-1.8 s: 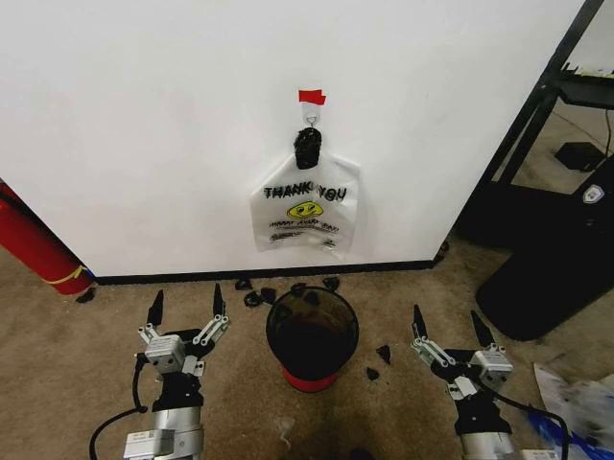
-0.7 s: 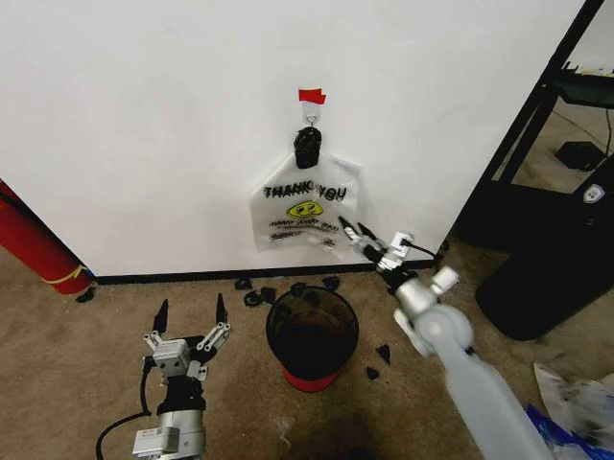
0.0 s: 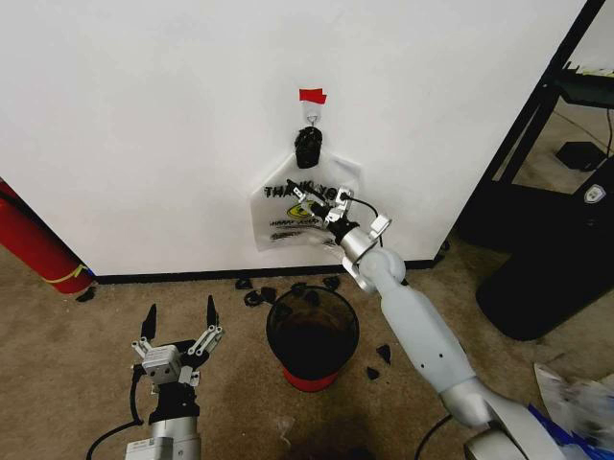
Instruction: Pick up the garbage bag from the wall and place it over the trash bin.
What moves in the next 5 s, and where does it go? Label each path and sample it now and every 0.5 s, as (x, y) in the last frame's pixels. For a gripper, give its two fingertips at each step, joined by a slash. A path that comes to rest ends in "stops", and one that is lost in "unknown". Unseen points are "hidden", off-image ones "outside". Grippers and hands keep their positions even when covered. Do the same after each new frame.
translucent plastic garbage bag with blue trim: (306, 204) (306, 204) (306, 204) (306, 204) (307, 204) (307, 205) (310, 208) (315, 217) (321, 229) (325, 235) (328, 241)
robot's left gripper: (157, 306)/(209, 297) (159, 308)/(210, 299) (161, 307)/(212, 298) (162, 308)/(212, 299) (163, 309)/(212, 299) (165, 308)/(214, 299) (172, 306)/(219, 298) (176, 304)/(223, 297) (184, 301)/(230, 295) (186, 302)/(232, 296) (189, 303)/(235, 298)
robot's right gripper: (307, 188)/(291, 182) (312, 169)/(295, 162) (311, 161)/(295, 155) (305, 161)/(300, 158) (307, 163)/(306, 163) (309, 188)/(309, 188) (312, 221)/(312, 221) (321, 249)/(320, 249) (336, 276)/(336, 276) (349, 299)/(349, 299) (361, 324)/(361, 324)

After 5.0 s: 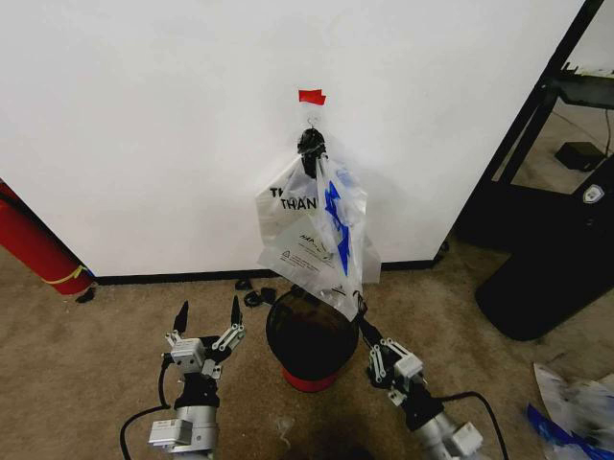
translucent plastic garbage bag with blue trim: (328, 241) (342, 245) (355, 249) (350, 243) (339, 233) (333, 228) (333, 228) (333, 228) (333, 228) (341, 230) (350, 233)
robot's left gripper: (189, 303)/(235, 298) (195, 305)/(239, 300) (194, 309)/(239, 303) (192, 312)/(237, 306) (196, 311)/(241, 306) (219, 306)/(262, 304) (224, 309)/(267, 307) (223, 309)/(265, 307) (222, 310)/(264, 308) (223, 309)/(265, 307) (235, 305)/(277, 305)
robot's right gripper: (361, 324)/(361, 324) (376, 343)/(376, 343) (393, 355)/(392, 355) (398, 363)/(398, 363) (406, 358)/(405, 358) (393, 290)/(380, 296) (358, 247)/(331, 268) (339, 239)/(316, 258) (324, 243)/(317, 249) (328, 241)/(328, 241) (360, 229)/(360, 229)

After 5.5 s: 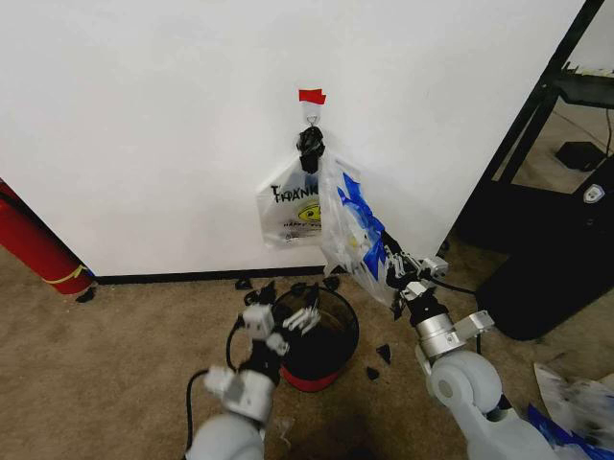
translucent plastic garbage bag with blue trim: (358, 235) (358, 235) (358, 234) (359, 234) (357, 233) (343, 227) (337, 227) (337, 227) (338, 227) (342, 230) (348, 238)
robot's left gripper: (280, 279)/(319, 279) (338, 245)/(368, 231) (335, 229)/(362, 215) (341, 222)/(356, 215) (347, 215)/(347, 215) (332, 215)/(332, 214) (332, 215)/(332, 215) (331, 219)/(332, 219) (331, 219)/(331, 218) (324, 219)/(324, 219) (306, 230)/(307, 230)
robot's right gripper: (383, 236)/(383, 236) (384, 233)/(384, 233) (384, 234)/(384, 234) (384, 235)/(384, 235) (387, 235)/(387, 235) (389, 233)/(373, 234) (391, 221)/(357, 234) (375, 227)/(350, 241) (360, 233)/(352, 238) (367, 228)/(367, 228) (398, 244)/(398, 244)

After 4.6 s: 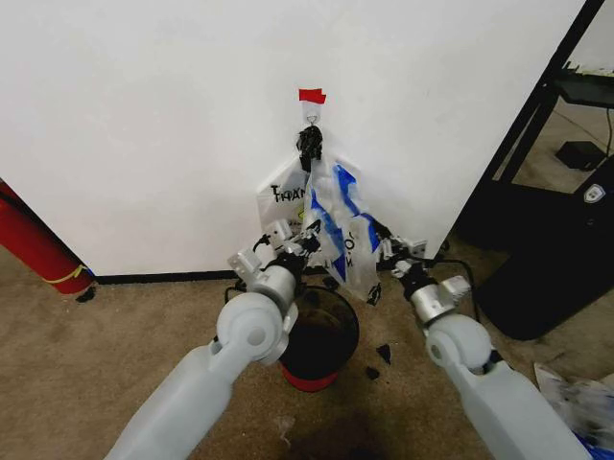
translucent plastic garbage bag with blue trim: (343, 231) (349, 240) (350, 254) (347, 260) (335, 262) (324, 290) (316, 314) (312, 321) (314, 324) stops
robot's left gripper: (321, 221)/(321, 221) (307, 232)/(307, 232) (296, 253)/(296, 253) (285, 236)/(285, 236) (251, 249)/(252, 249) (258, 278)/(258, 278) (259, 304)/(259, 304) (246, 315)/(246, 315) (246, 316)/(247, 316) (227, 322)/(246, 312) (247, 354)/(280, 344)
robot's right gripper: (372, 225)/(372, 225) (399, 249)/(399, 249) (406, 258)/(406, 258) (413, 242)/(412, 242) (398, 243)/(398, 243) (386, 277)/(385, 277) (373, 297)/(373, 297) (372, 311)/(372, 311) (375, 319)/(375, 319) (376, 316)/(376, 316) (380, 315)/(380, 315)

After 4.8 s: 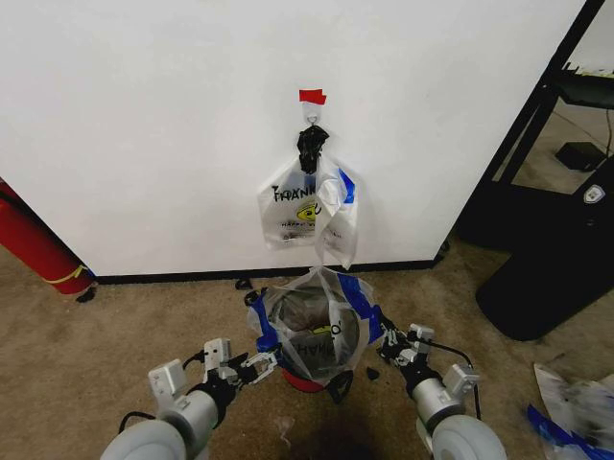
translucent plastic garbage bag with blue trim: (316, 327) (316, 327) (317, 327) (318, 330) (320, 337) (321, 346) stops
robot's left gripper: (247, 354)/(278, 344) (252, 359)/(279, 349) (267, 348)/(275, 345) (263, 347)/(263, 347) (255, 371)/(255, 371) (258, 387)/(258, 387) (252, 392)/(253, 392) (256, 387)/(256, 387) (256, 378)/(257, 378) (245, 390)/(268, 387) (234, 402)/(276, 396)
robot's right gripper: (379, 316)/(379, 316) (379, 314)/(379, 314) (381, 318)/(381, 318) (383, 317)/(383, 317) (393, 332)/(392, 332) (387, 338)/(386, 338) (389, 342)/(389, 342) (384, 336)/(384, 336) (386, 334)/(382, 334) (403, 336)/(381, 333) (415, 344)/(379, 344)

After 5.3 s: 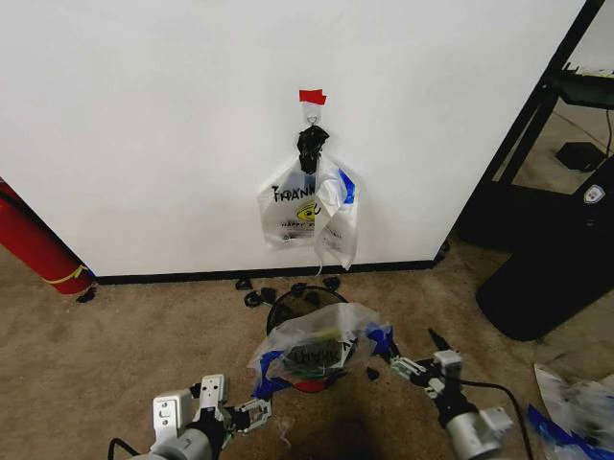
translucent plastic garbage bag with blue trim: (320, 347) (320, 347) (320, 347) (320, 347) (321, 346) (323, 345) (325, 344) (318, 334) (301, 330) (311, 328) (310, 331)
black mesh trash bin with red base: (312, 337) (312, 337) (312, 337) (312, 337) (312, 337) (314, 336) (315, 335) (305, 329) (285, 328) (293, 329) (292, 332)
robot's left gripper: (228, 397)/(270, 392) (240, 342)/(279, 340) (264, 274)/(297, 285) (279, 273)/(307, 287) (283, 287)/(306, 301) (285, 294)/(298, 300) (291, 298)/(291, 299) (275, 292)/(275, 292) (248, 309)/(248, 309) (259, 317)/(260, 317) (254, 323)/(254, 323)
robot's right gripper: (427, 330)/(390, 336) (455, 304)/(414, 312) (497, 307)/(448, 308) (507, 326)/(457, 322) (509, 321)/(458, 317) (508, 323)/(458, 317) (511, 322)/(461, 315) (506, 323)/(458, 316) (498, 319)/(451, 313) (497, 319)/(449, 313) (493, 320)/(445, 314)

